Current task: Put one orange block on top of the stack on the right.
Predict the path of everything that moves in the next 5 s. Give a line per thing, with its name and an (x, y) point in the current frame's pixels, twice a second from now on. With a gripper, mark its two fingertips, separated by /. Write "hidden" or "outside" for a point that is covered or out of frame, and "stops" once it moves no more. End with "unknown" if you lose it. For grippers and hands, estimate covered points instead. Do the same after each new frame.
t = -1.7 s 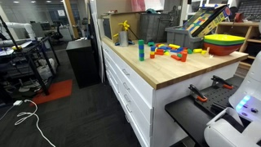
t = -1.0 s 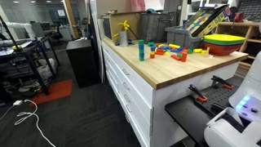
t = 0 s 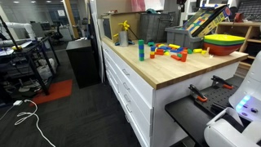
gripper: (197, 7)/(183, 12) (186, 12)/(174, 16) (182, 21)/(170, 23) (180, 19)/(169, 21) (180, 19)/(169, 21) (180, 19)/(169, 21) (180, 20)/(169, 22) (180, 27)/(169, 29) (183, 36)/(172, 37) (184, 38)/(173, 40) (180, 43)/(169, 44)

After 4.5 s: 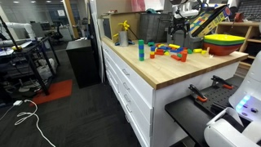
orange block: (185, 51) (185, 51) (185, 51) (185, 51) (184, 52) (183, 52) (181, 52) (179, 53) stops
gripper: (184, 38)/(173, 40) (180, 42)/(169, 43) (182, 46)/(171, 46) (186, 48)/(175, 47) (186, 50)/(174, 49) (185, 50)/(174, 50) (178, 53)/(167, 52) (178, 53)/(167, 52) (178, 51)/(167, 50) (179, 48)/(169, 48) (182, 49)/(171, 49)

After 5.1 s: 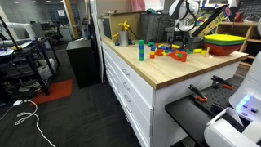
orange block: (178, 53) (178, 53) (178, 53) (179, 52) (179, 51) (180, 49) (178, 45) (170, 46) (164, 46) (162, 45) (160, 43)
gripper: (182, 49)/(171, 49) (182, 51)/(172, 51) (182, 52)/(174, 53) (179, 52)/(176, 53) (180, 52)/(177, 52) (180, 49)/(177, 50) (178, 46)/(175, 46) (171, 47)/(168, 47) (165, 47)/(162, 47) (163, 46)/(159, 46) (161, 44)/(158, 44)

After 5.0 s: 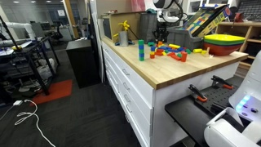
orange block: (160, 43) (159, 42) (158, 40) (156, 39) (154, 40) (154, 41) (154, 41) (154, 42) stops
gripper: (161, 44)/(158, 44) (161, 44)/(158, 44) (159, 42)/(156, 42) (156, 40)/(153, 40) (154, 41)/(151, 41) (155, 41)/(151, 42) (154, 42)/(151, 42) (155, 43)/(151, 43) stops

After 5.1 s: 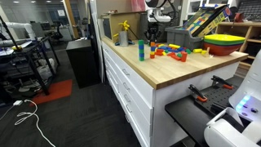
gripper: (154, 45)/(150, 45) (154, 45)/(150, 45) (154, 45)/(151, 45) (157, 44)/(148, 45) (157, 42)/(146, 43) (157, 37)/(146, 37) (164, 34)/(154, 33) (169, 34)/(159, 34) (172, 34)/(163, 33) (174, 30)/(165, 30) (177, 24)/(168, 23)

